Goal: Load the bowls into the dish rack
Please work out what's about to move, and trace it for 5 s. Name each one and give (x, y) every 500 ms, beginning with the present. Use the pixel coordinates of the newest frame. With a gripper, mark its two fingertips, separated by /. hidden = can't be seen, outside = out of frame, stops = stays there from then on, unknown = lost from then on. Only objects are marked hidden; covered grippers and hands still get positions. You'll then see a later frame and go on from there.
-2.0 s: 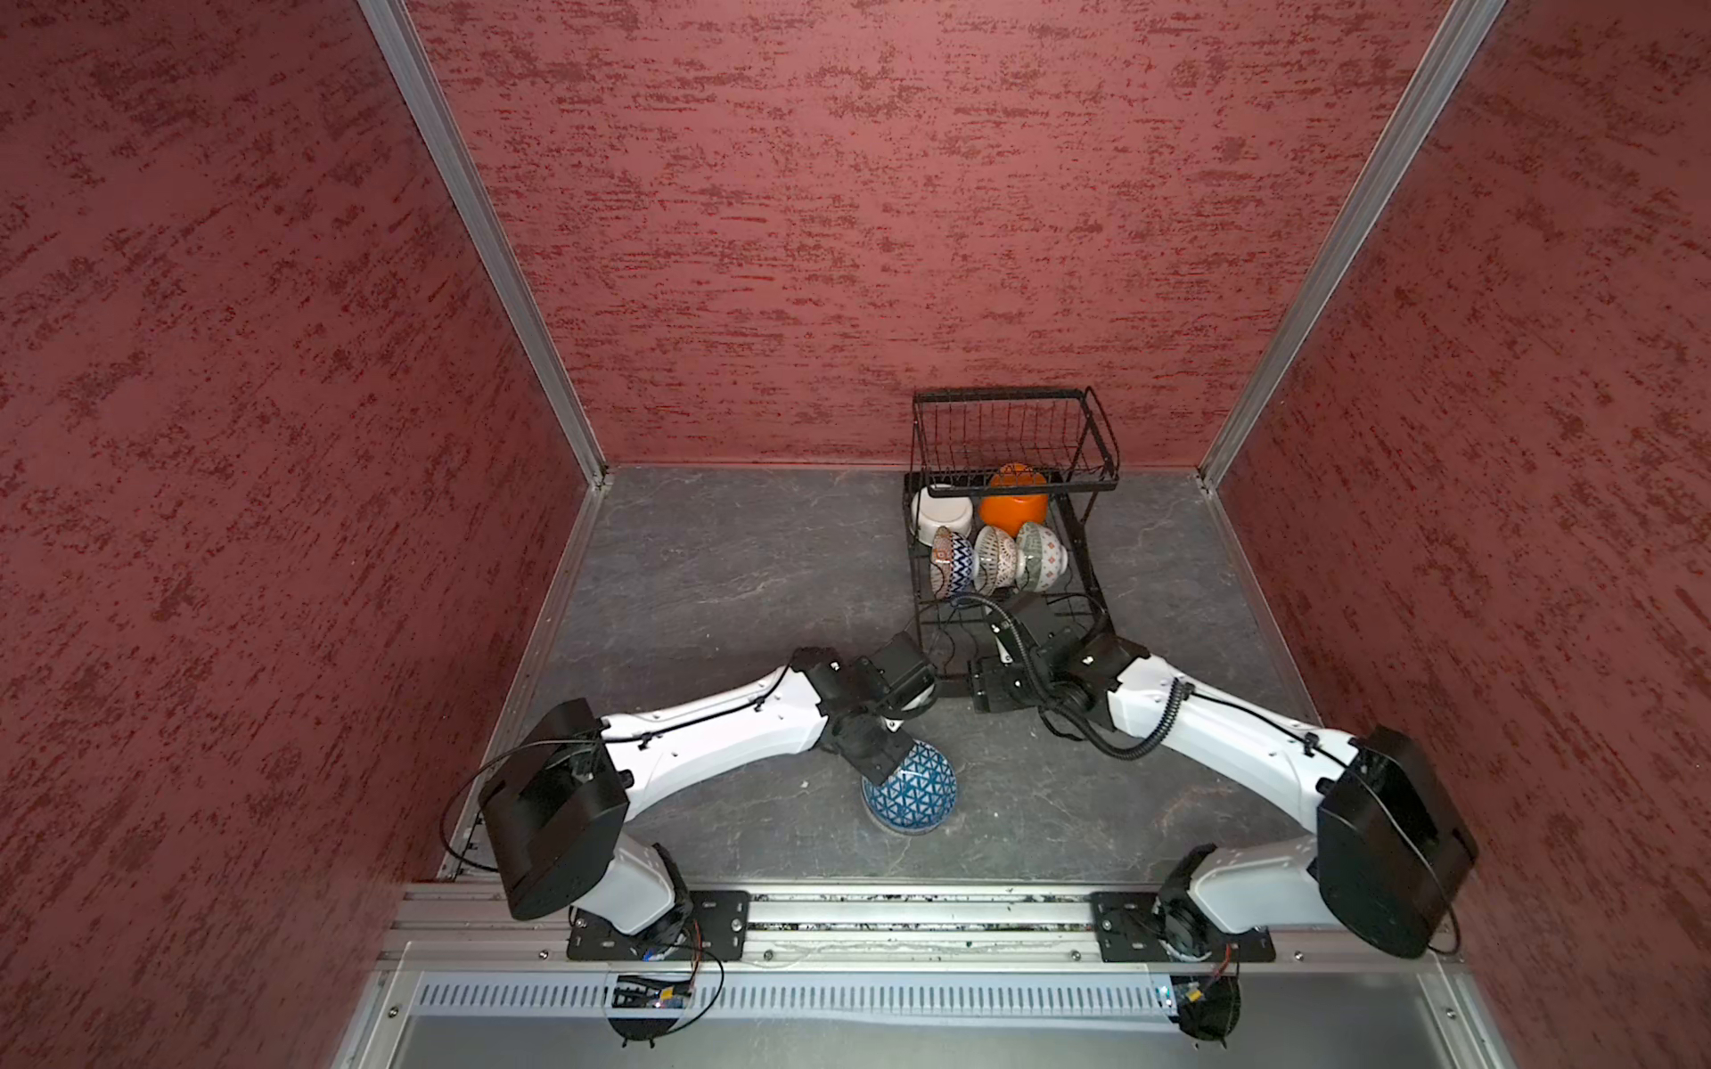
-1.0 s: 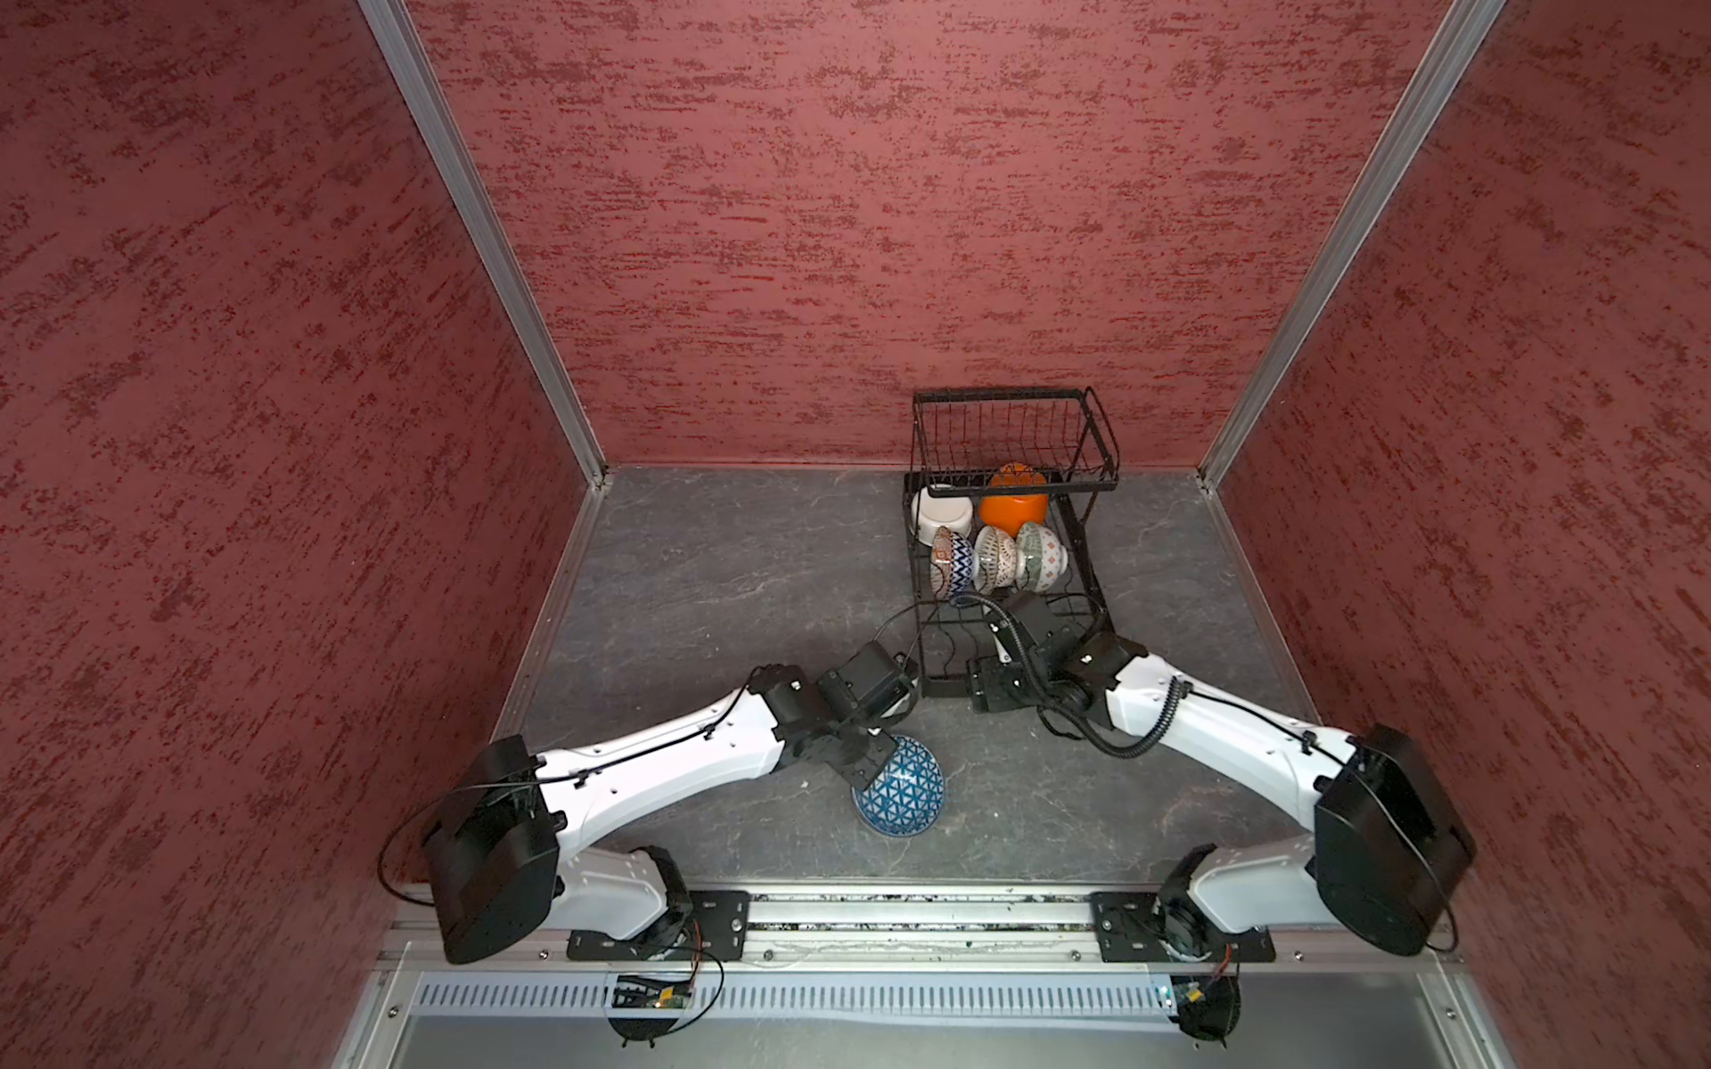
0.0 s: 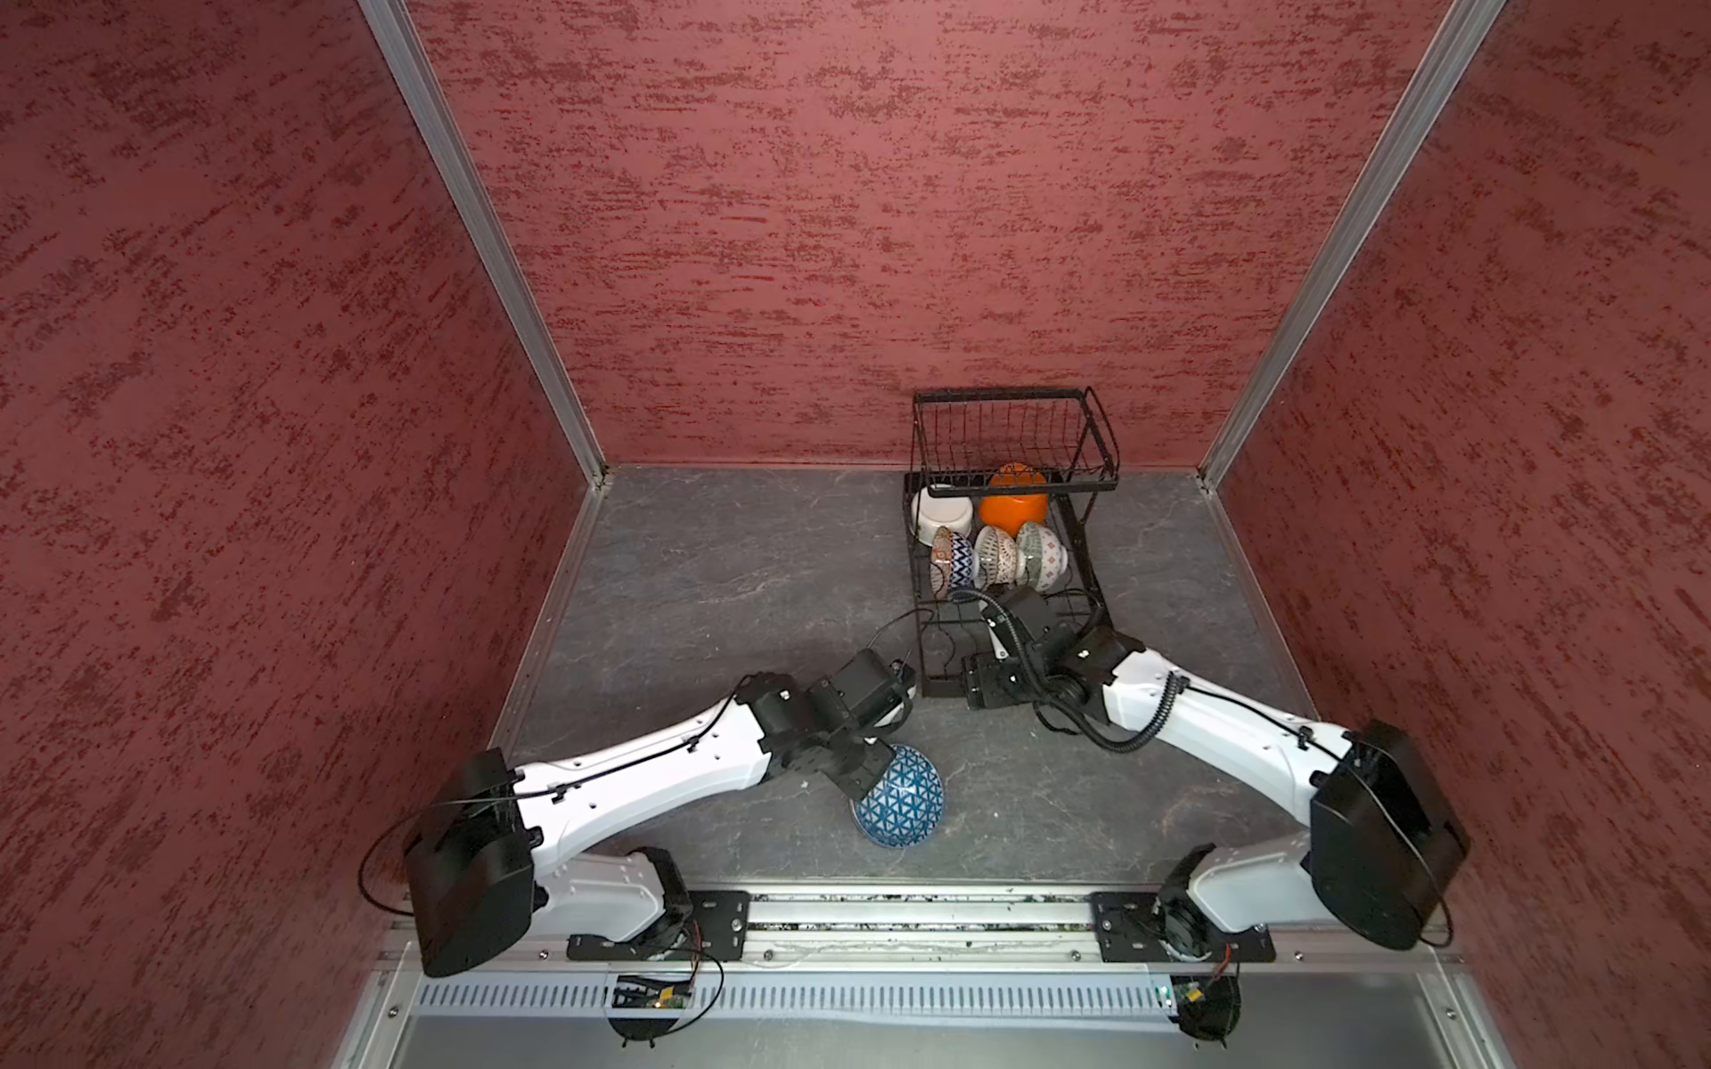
blue patterned bowl: (898, 796) (903, 796) (897, 776) (893, 749) (899, 733) (901, 727) (903, 722) (908, 717) (920, 707) (940, 671) (968, 620)
robot's left gripper: (869, 760)/(871, 761) (873, 760)/(875, 761) (864, 739)/(866, 740) (855, 724)/(856, 725) (864, 700)/(866, 701) (866, 697)/(868, 698) (866, 692)/(867, 693) (871, 688)/(872, 689) (854, 665)/(893, 683) (813, 620)/(878, 631) (820, 625)/(880, 632)
robot's right gripper: (962, 682)/(1009, 674) (959, 682)/(1006, 674) (956, 670)/(1001, 661) (953, 672)/(979, 662) (940, 691)/(963, 680) (930, 707)/(952, 695) (929, 709)/(942, 702) (932, 702)/(936, 700) (947, 695)/(949, 694) (978, 662)/(981, 661) (1024, 605)/(1028, 604)

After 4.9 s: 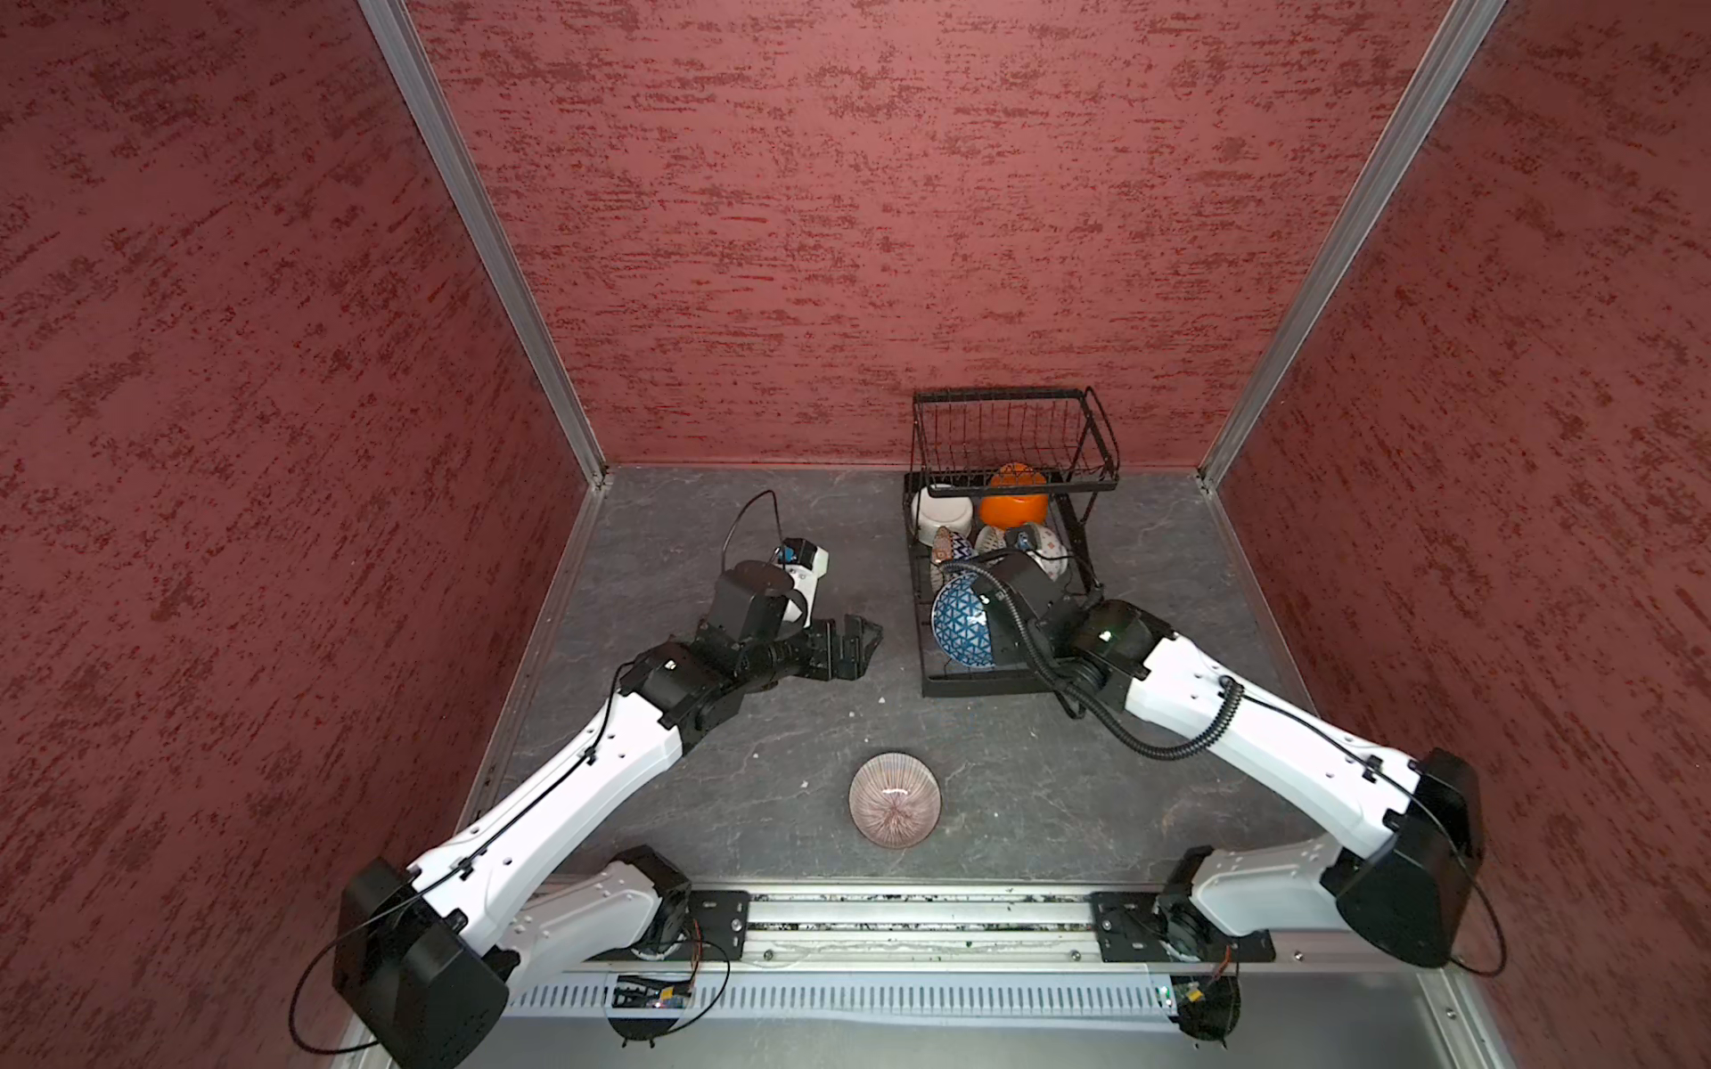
blue patterned bowl: (968, 620) hidden hidden hidden (1059, 612) (1059, 615) (1056, 618) stops
robot's left gripper: (819, 625)/(880, 633) (812, 620)/(870, 624) (801, 614)/(856, 615) (793, 613)/(846, 611) (791, 611)/(843, 609) (790, 611)/(842, 609) (789, 617)/(841, 614) stops
robot's right gripper: (1019, 610)/(1022, 609) (1068, 588)/(1071, 587) (1098, 602)/(1101, 601) (1101, 610)/(1103, 609) (1095, 607)/(1098, 607) (1093, 603)/(1096, 603) (1088, 603)/(1090, 602) (1075, 606)/(1077, 606) (1071, 612)/(1076, 610) (1061, 631)/(1078, 625) (1038, 637)/(1081, 623)

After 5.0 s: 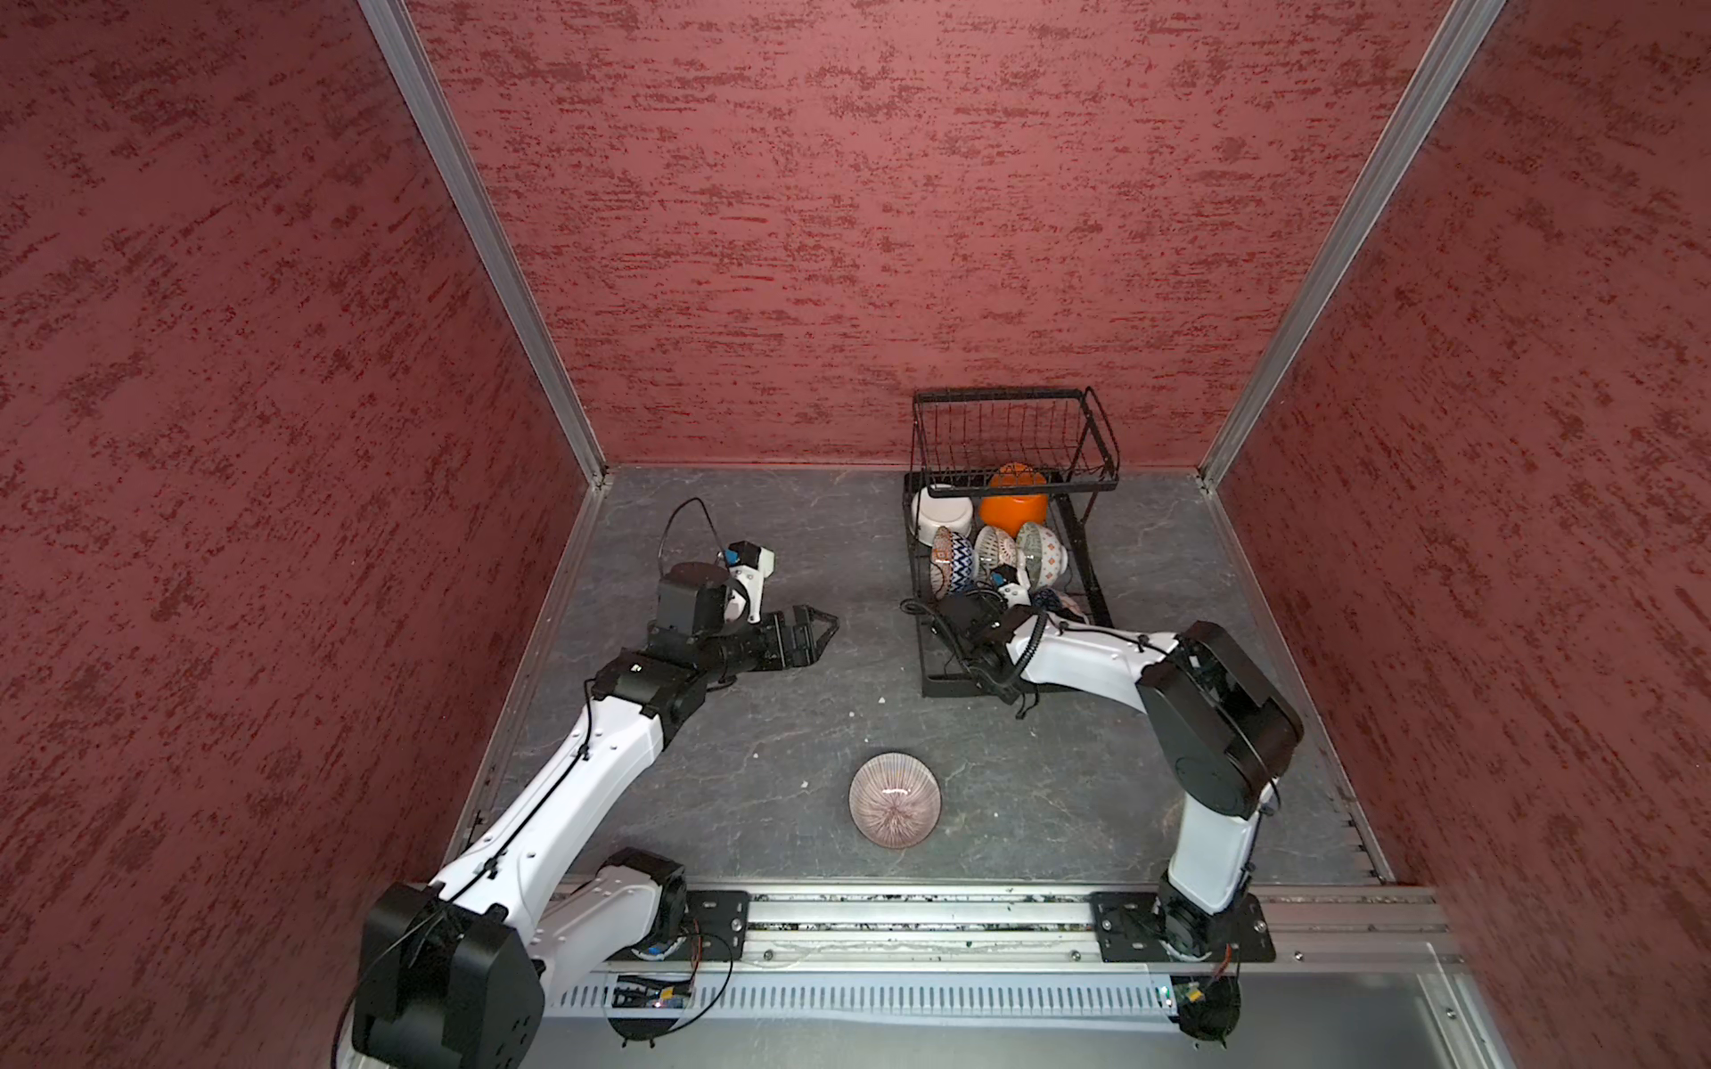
pink patterned bowl: (896, 799) (896, 799) (896, 799) (896, 799) (896, 799) (896, 799) (897, 798) (903, 796) (908, 793) (902, 777) (899, 717)
robot's left gripper: (784, 628)/(836, 624) (780, 635)/(833, 629) (780, 653)/(837, 644) (780, 686)/(844, 680) (798, 758)/(867, 764) (826, 787)/(878, 796) (846, 791)/(873, 795) (860, 791)/(865, 791) (865, 785)/(868, 785) (856, 771)/(859, 771) (851, 711)/(854, 711)
robot's right gripper: (1038, 637)/(1081, 623) (1027, 622)/(1084, 606) (1014, 593)/(1082, 584) (996, 597)/(1068, 589) (992, 626)/(1062, 617) (989, 625)/(1057, 616) (991, 631)/(1059, 622) (1001, 635)/(1070, 626) (1017, 639)/(1088, 629) (1005, 640)/(1075, 628) (977, 647)/(1038, 635)

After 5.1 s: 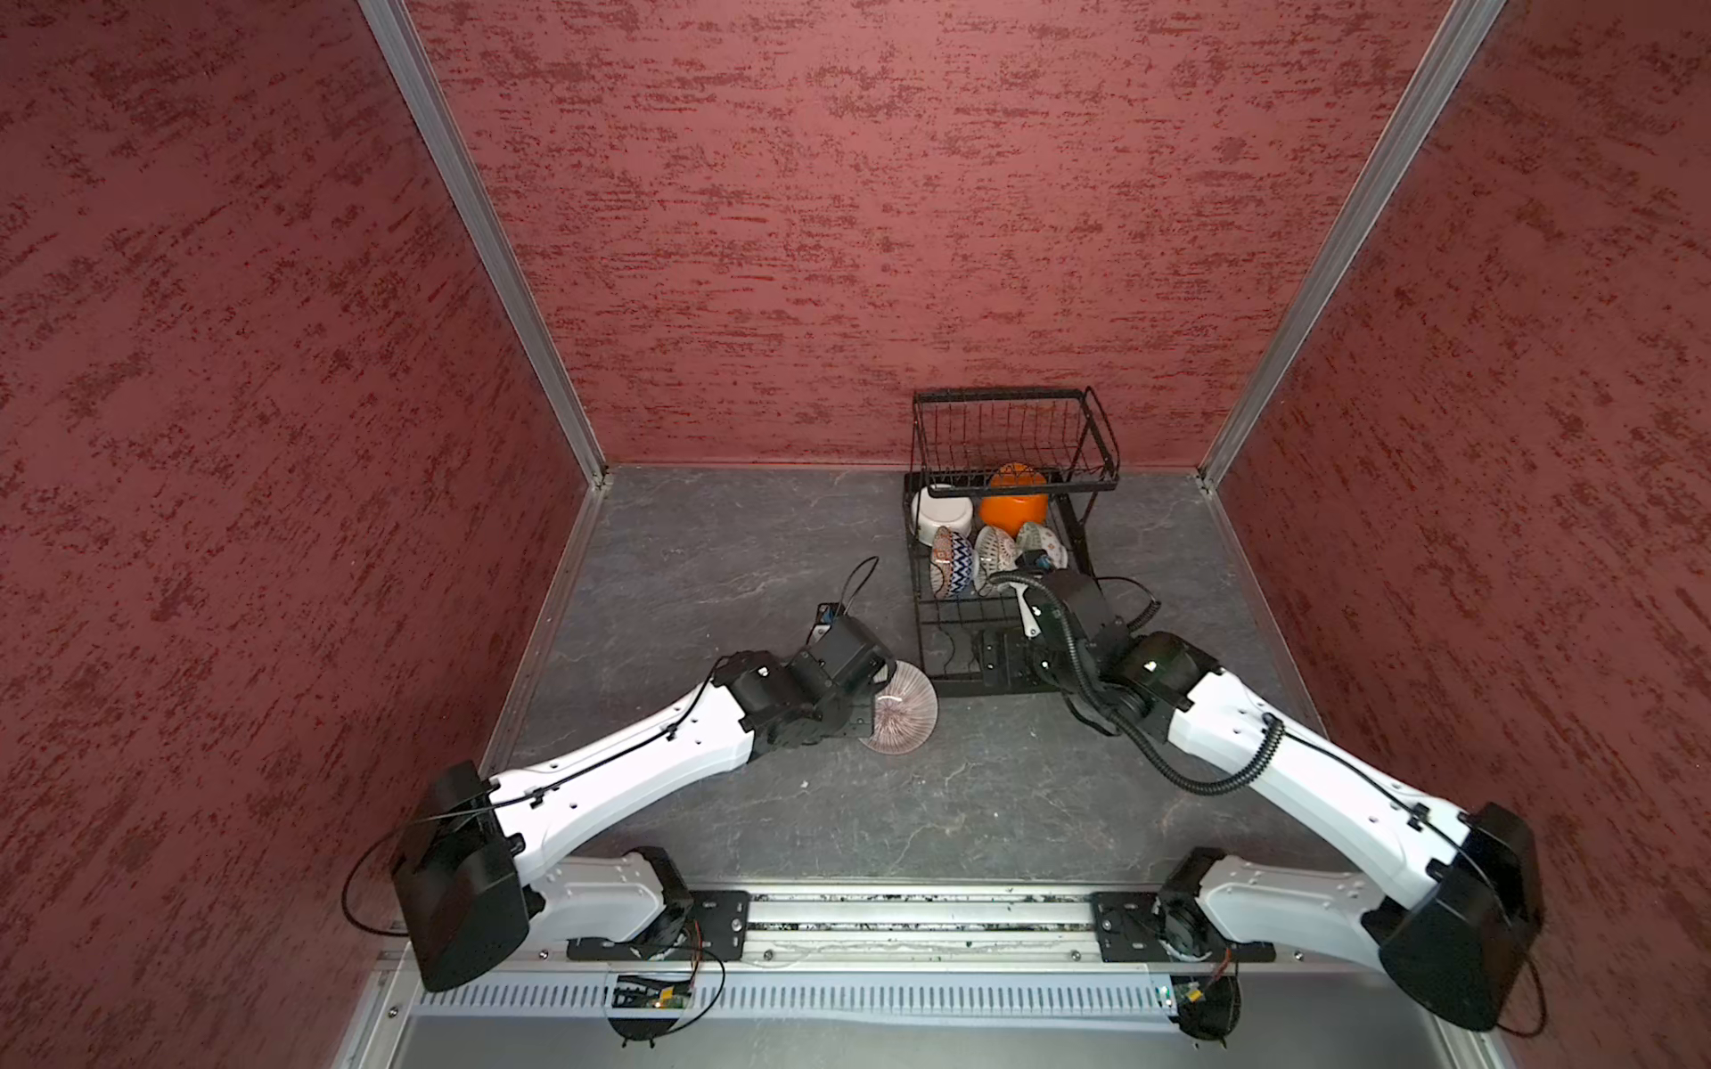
pink patterned bowl: (898, 708) (914, 665) (922, 657) (923, 654) (927, 652) (949, 635) (999, 624) hidden hidden hidden (1013, 617)
robot's left gripper: (850, 705)/(853, 705) (867, 663)/(870, 663) (876, 654)/(879, 654) (880, 653)/(883, 653) (875, 647)/(902, 645) (858, 630)/(923, 627) (834, 642)/(896, 636) (807, 645)/(866, 634) (797, 640)/(854, 627) stops
robot's right gripper: (972, 647)/(1031, 635) (947, 649)/(985, 643) (951, 648)/(973, 644) (952, 643)/(957, 642) (958, 643)/(961, 643) (984, 627)/(987, 626) (1054, 608)/(1058, 608) (1059, 608)/(1062, 607) (1039, 598)/(1042, 597) stops

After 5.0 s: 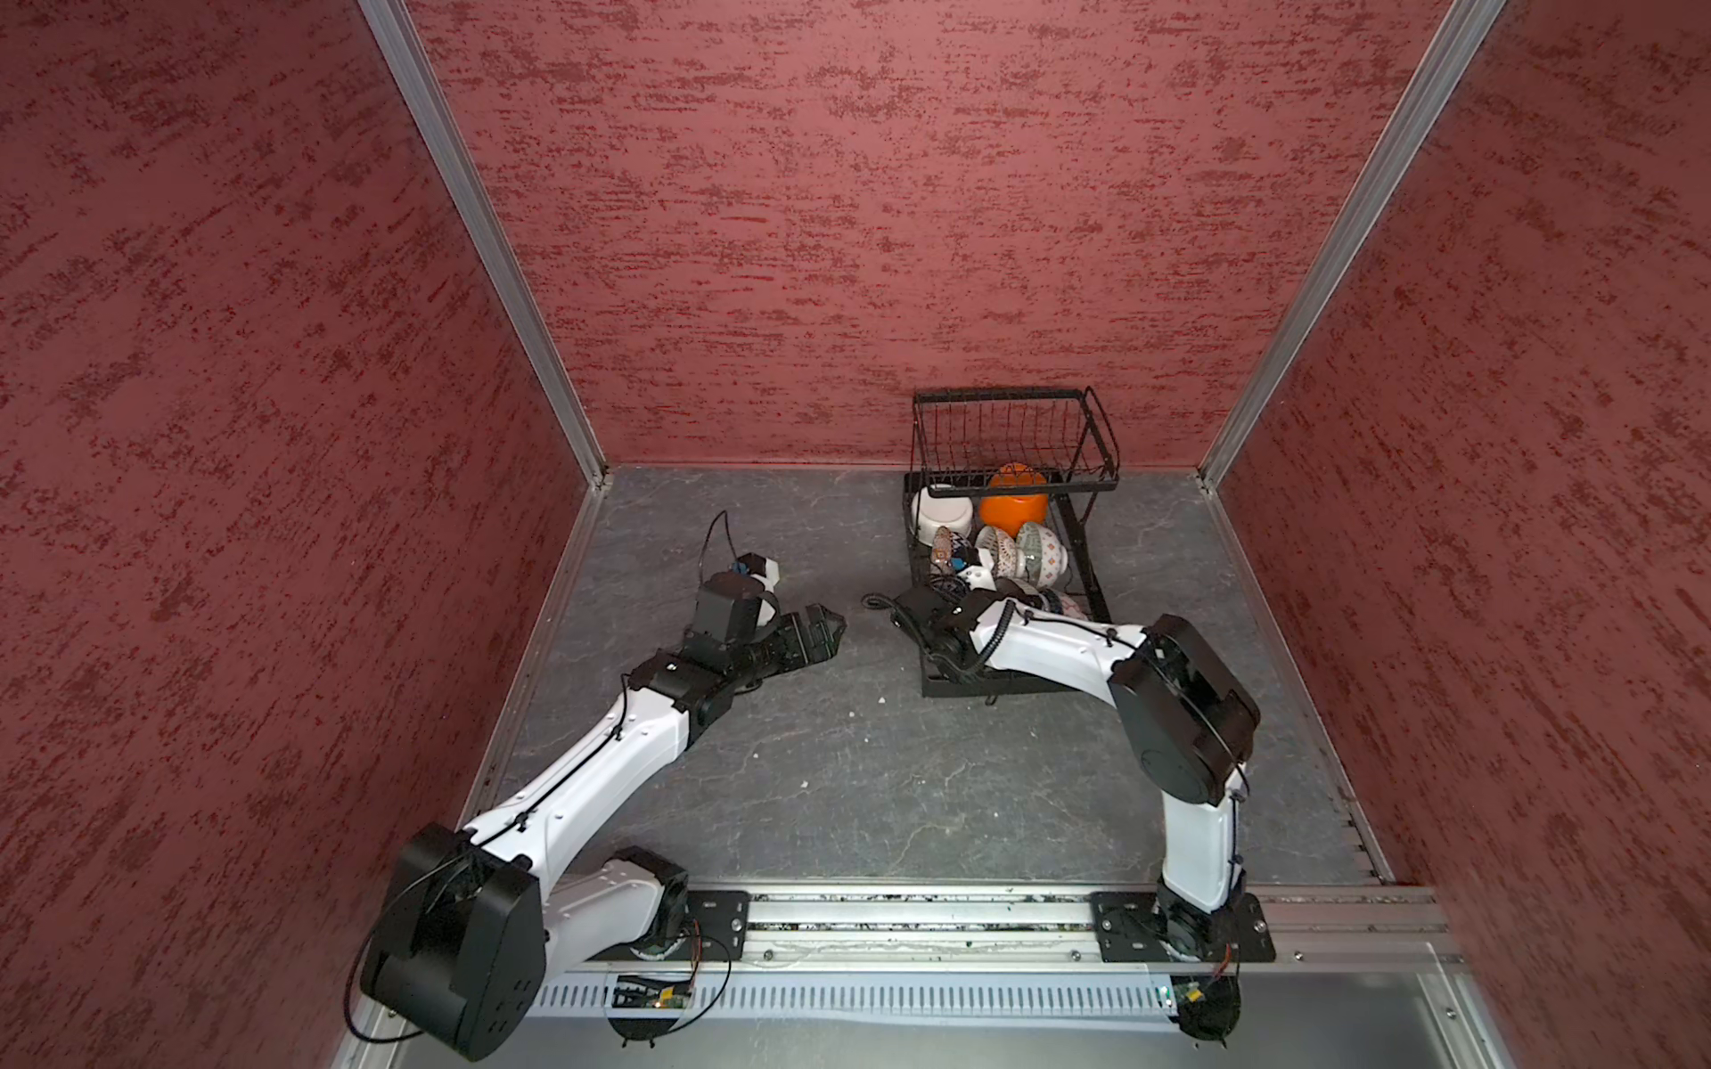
robot's right gripper: (1035, 602)/(1037, 601) (1029, 601)/(1032, 600) (1007, 601)/(1010, 600) (1027, 609)/(1029, 608) (1031, 607)/(1033, 606) (1033, 597)/(1035, 595) (1028, 603)/(1029, 602) (1020, 607)/(1022, 605) (1019, 620)/(1024, 618) (997, 634)/(1021, 624) (974, 643)/(1027, 624)

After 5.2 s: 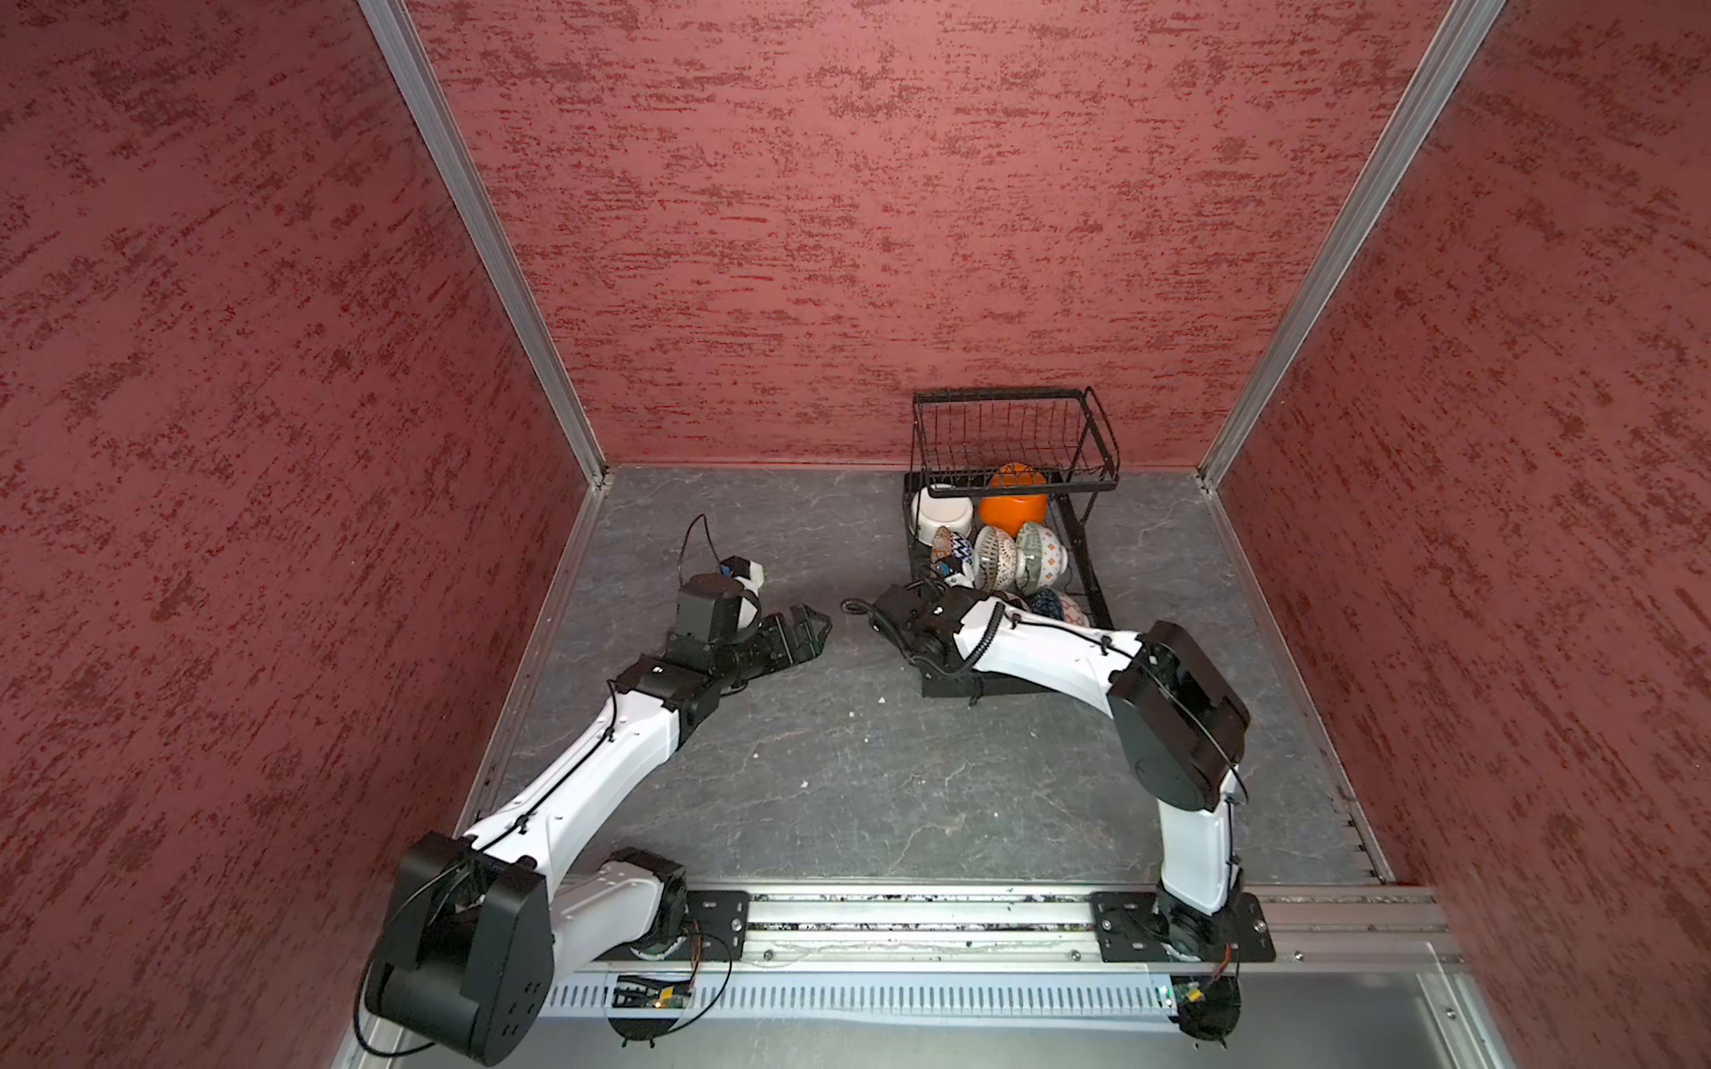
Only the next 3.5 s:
robot's left gripper: (777, 641)/(829, 623) (755, 642)/(808, 621) (684, 640)/(741, 609) (621, 659)/(684, 626) (633, 649)/(695, 625) (652, 603)/(714, 590) stops
robot's right gripper: (970, 637)/(1026, 617) (978, 588)/(1045, 578) (1096, 573)/(1169, 586) (1171, 612)/(1236, 643) (1161, 605)/(1223, 635) (1155, 592)/(1219, 618) (1131, 595)/(1196, 612) (1133, 592)/(1198, 609)

